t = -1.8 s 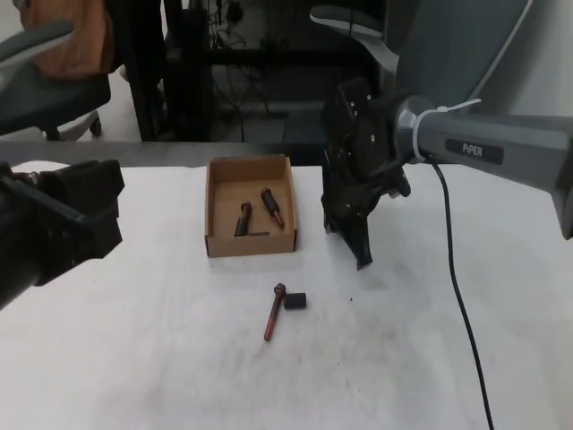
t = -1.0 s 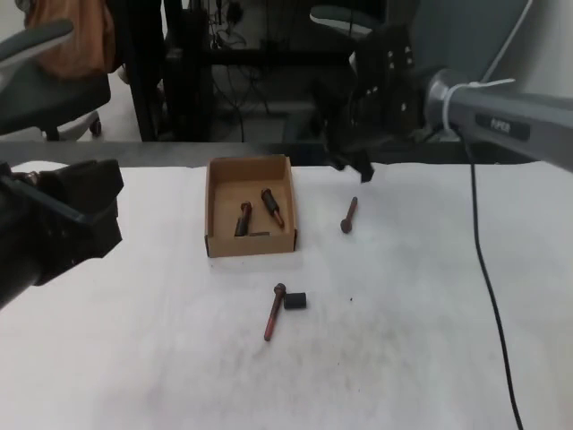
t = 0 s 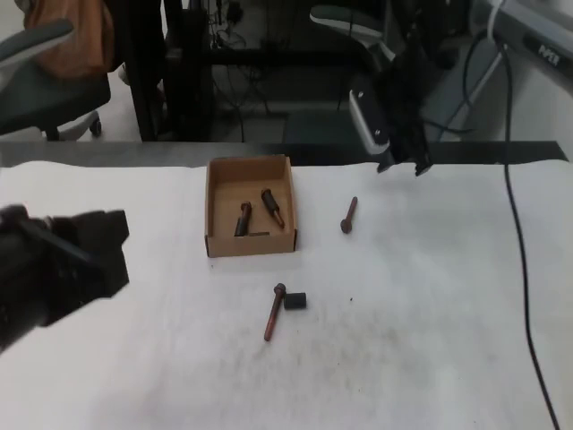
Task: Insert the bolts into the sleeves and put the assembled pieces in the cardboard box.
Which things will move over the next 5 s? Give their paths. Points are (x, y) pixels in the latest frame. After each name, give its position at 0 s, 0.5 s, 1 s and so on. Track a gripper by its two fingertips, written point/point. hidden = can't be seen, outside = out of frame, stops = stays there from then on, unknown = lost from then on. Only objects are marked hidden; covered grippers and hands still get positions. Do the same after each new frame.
rusty hex bolt: (349, 216) (349, 216) (349, 216) (337, 177) (325, 139) (287, 172) (250, 206) (220, 232) (223, 227) (226, 222) (228, 224)
black sleeve: hidden hidden hidden hidden hidden hidden hidden (237, 309) (229, 292) (221, 274) (218, 262)
left gripper: (109, 214)/(125, 224) (129, 237)/(146, 247) (124, 231)/(143, 242) (127, 251)/(145, 263) (129, 271)/(147, 284) (166, 279)/(184, 295) (203, 287)/(221, 306) (231, 289)/(249, 311) (223, 269)/(243, 291) (215, 249)/(236, 272) (211, 236)/(232, 259)
right gripper: (381, 169)/(411, 159) (344, 218)/(374, 223) (344, 220)/(357, 223) (332, 173)/(343, 182) (321, 125)/(329, 141) (287, 159)/(288, 177) (253, 193)/(247, 214) (226, 218)/(215, 242) (231, 213)/(218, 236) (235, 208)/(221, 230) (252, 178)/(229, 205)

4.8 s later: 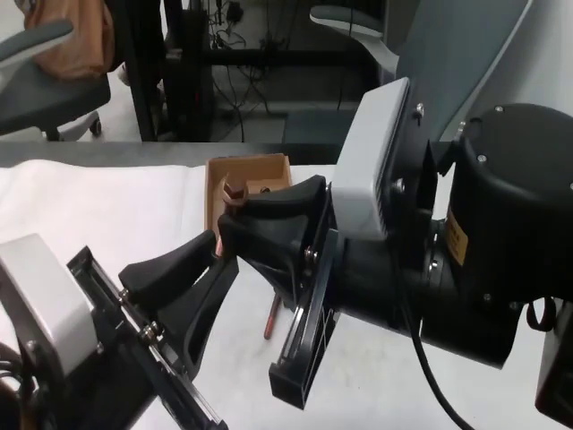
rusty hex bolt: (228, 219) (228, 230) (228, 241) (242, 236) (265, 221) (277, 215) (273, 225) stops
black sleeve: hidden hidden (295, 300) (295, 300) (295, 300) (295, 300) hidden hidden hidden (295, 298) (339, 238)
black sleeve: (217, 263) (220, 260) (224, 256) (240, 243) (263, 224) (276, 216) (272, 224) stops
left gripper: (210, 236)/(232, 260) (213, 236)/(233, 258) (215, 235)/(235, 257) (234, 221)/(248, 246) (263, 198)/(269, 229) (257, 193)/(263, 223) (198, 214)/(217, 233) (174, 233)/(194, 247) (173, 251)/(188, 262) (173, 266)/(183, 274) (217, 271)/(231, 285)
right gripper: (238, 204)/(223, 227) (272, 140)/(238, 171) (307, 75)/(253, 116) (349, 125)/(291, 177) (396, 251)/(346, 316) (395, 321)/(358, 383) (323, 307)/(307, 344) (294, 299)/(289, 324) (295, 295)/(294, 317) (296, 289)/(298, 308) (343, 236)/(339, 253)

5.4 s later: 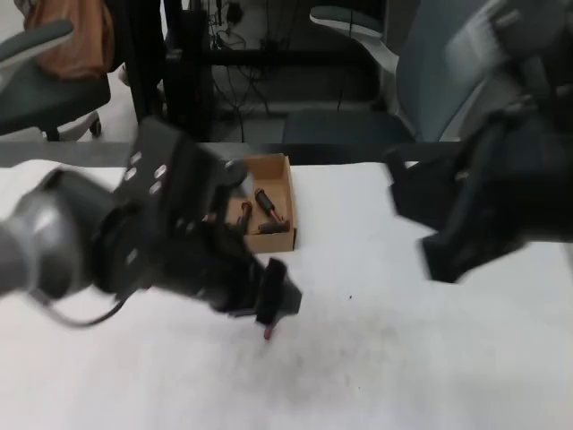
rusty hex bolt: (274, 311) (274, 311) (275, 315) (277, 321) (265, 289) (234, 199) (212, 242) (213, 261) (222, 262) (228, 267) (237, 281)
black sleeve: (395, 163) (456, 159) (481, 157) (480, 158) (447, 200) (364, 302) (289, 313) (255, 313) (258, 317) (261, 326) (257, 331)
left gripper: (276, 278)/(296, 300) (269, 282)/(294, 298) (269, 289)/(292, 300) (273, 298)/(290, 305) (257, 258)/(271, 267) (211, 142)/(226, 165) (190, 180)/(209, 206) (192, 198)/(213, 225) (204, 200)/(223, 226) (212, 203)/(230, 230) (220, 216)/(238, 243)
right gripper: (405, 170)/(394, 187) (465, 168)/(453, 185) (489, 168)/(476, 184) (489, 169)/(476, 186) (457, 209)/(445, 229) (376, 309)/(368, 337) (302, 314)/(289, 343) (269, 312)/(252, 340) (271, 316)/(252, 343) (274, 325)/(254, 352) (270, 330)/(251, 357)

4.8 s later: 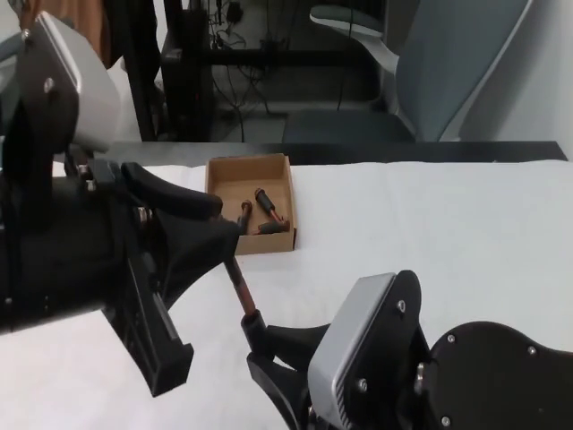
rusty hex bolt: (235, 271) (242, 296) (250, 288) (292, 242) (286, 178) (261, 192) (253, 224) stops
black sleeve: (257, 333) (256, 329) (251, 291) (292, 241) (286, 176) (260, 190) (252, 221) stops
left gripper: (218, 204)/(235, 231) (225, 233)/(243, 261) (218, 229)/(265, 305) (82, 208)/(105, 241) (28, 224)/(42, 241) (42, 258)/(55, 274) (48, 269)/(34, 363) outside outside outside (3, 323)/(13, 330)
right gripper: (270, 332)/(252, 359) (269, 327)/(251, 355) (264, 287)/(248, 322) (306, 246)/(288, 266) (295, 179)/(284, 193) (256, 170)/(259, 196) (252, 104)/(271, 134) (327, 40)/(349, 90) (410, 60)/(423, 96) outside outside

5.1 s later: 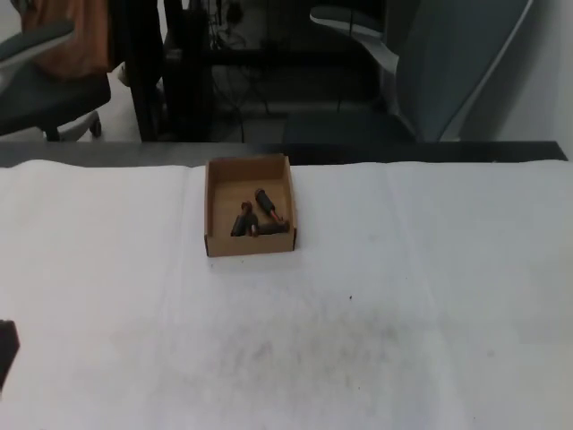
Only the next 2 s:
left gripper: (3, 323)/(13, 330) (58, 356)/(70, 363) (84, 361)/(93, 365) stops
right gripper: outside outside (567, 351)/(556, 360) (560, 362)/(551, 372) (560, 362)/(551, 372)

